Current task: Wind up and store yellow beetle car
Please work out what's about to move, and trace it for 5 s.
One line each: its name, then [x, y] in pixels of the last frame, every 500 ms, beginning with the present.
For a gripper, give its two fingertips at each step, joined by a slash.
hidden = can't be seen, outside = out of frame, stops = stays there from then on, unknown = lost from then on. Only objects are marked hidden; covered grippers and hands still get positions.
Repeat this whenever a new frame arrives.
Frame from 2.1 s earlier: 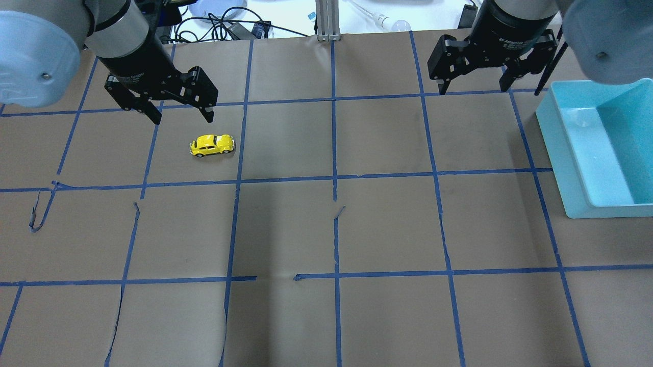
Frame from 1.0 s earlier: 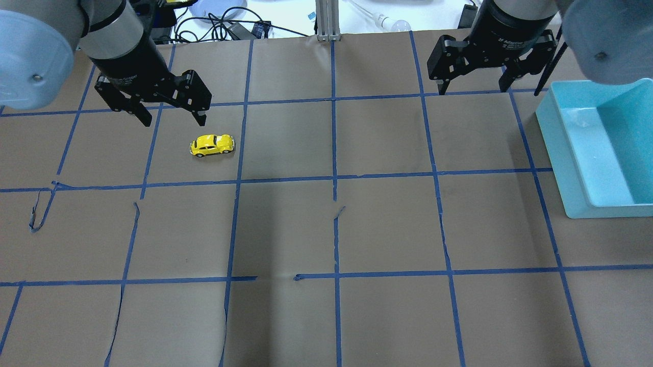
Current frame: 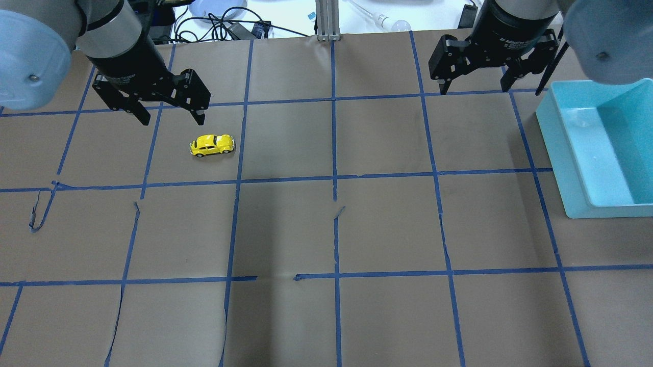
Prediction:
robot's left gripper: [150, 122]/[200, 121] [149, 121]/[199, 120] [149, 117]/[199, 115] [132, 106]/[180, 92] [139, 130]/[174, 100] [169, 148]/[185, 115] [190, 144]/[199, 113] [200, 153]/[207, 124] [203, 157]/[208, 129] [206, 158]/[209, 136] [212, 144]/[214, 131]

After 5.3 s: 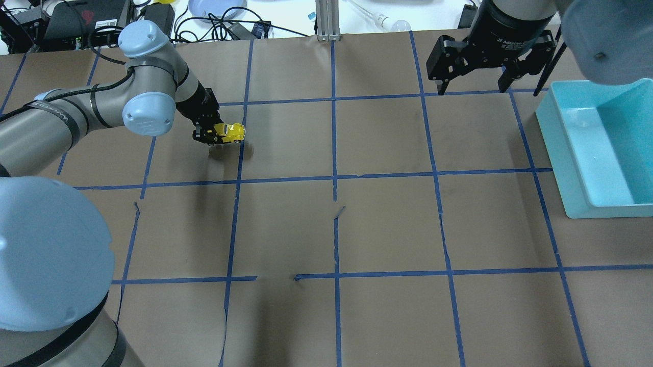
yellow beetle toy car: [223, 134] [237, 141] [245, 146] [244, 147] [238, 147] [227, 147] [213, 147] [200, 148] [206, 147] [243, 145] [317, 143]
robot's left gripper: [220, 142]/[221, 128] [235, 151]/[238, 137] [241, 153]/[243, 140] [239, 154]/[241, 141] [233, 154]/[235, 141] [221, 153]/[223, 140] [203, 155]/[206, 142] [194, 154]/[198, 141] [193, 151]/[196, 137] [188, 151]/[196, 123] [160, 124]/[179, 96]

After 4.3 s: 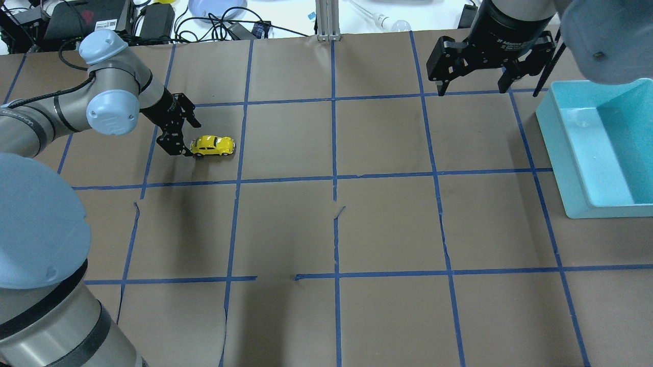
yellow beetle toy car: [213, 146] [288, 144] [362, 143] [413, 141] [431, 141] stops
robot's left gripper: [191, 154]/[197, 129] [177, 137]/[189, 108] [141, 106]/[172, 81] [129, 90]/[173, 74] [150, 93]/[199, 81] [160, 123]/[207, 116] [154, 138]/[202, 138] [142, 141]/[192, 143] stops
robot's right gripper: [442, 91]/[498, 89] [442, 91]/[498, 89] [442, 91]/[498, 88] [443, 92]/[498, 89] [434, 103]/[486, 100] [418, 116]/[462, 114] [410, 123]/[447, 114] [412, 141]/[431, 115] [420, 155]/[418, 123] [431, 155]/[425, 124] [432, 154]/[428, 125]

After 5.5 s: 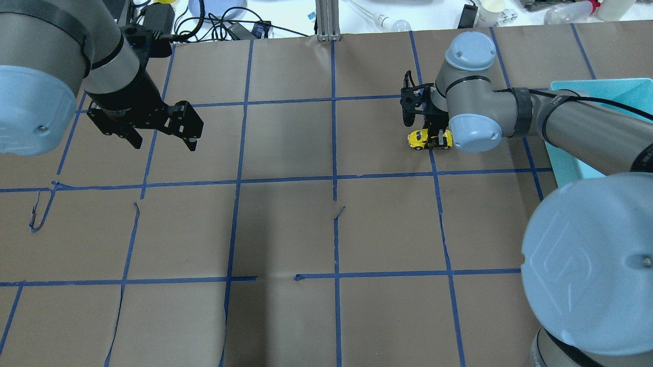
yellow beetle toy car: [431, 139] [449, 107] [529, 76] [593, 104] [603, 139] [598, 155] stops
robot's right gripper: [429, 145]/[427, 130] [439, 112]/[437, 96] [526, 84]/[523, 67] [601, 109]/[593, 92] [611, 149]/[602, 133] [605, 164]/[597, 148] [611, 168]/[597, 140] [628, 156]/[613, 121] outside/[648, 93] [652, 112]/[652, 69] [557, 107]/[577, 71]

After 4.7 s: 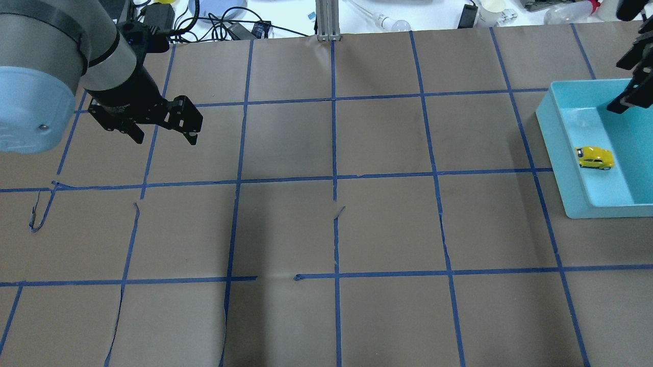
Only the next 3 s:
robot's right gripper: [617, 108]/[625, 68] [508, 106]/[537, 71] [437, 103]/[487, 86] [431, 93]/[488, 91] [436, 99]/[493, 96] [457, 96]/[516, 90] [434, 79]/[490, 77]

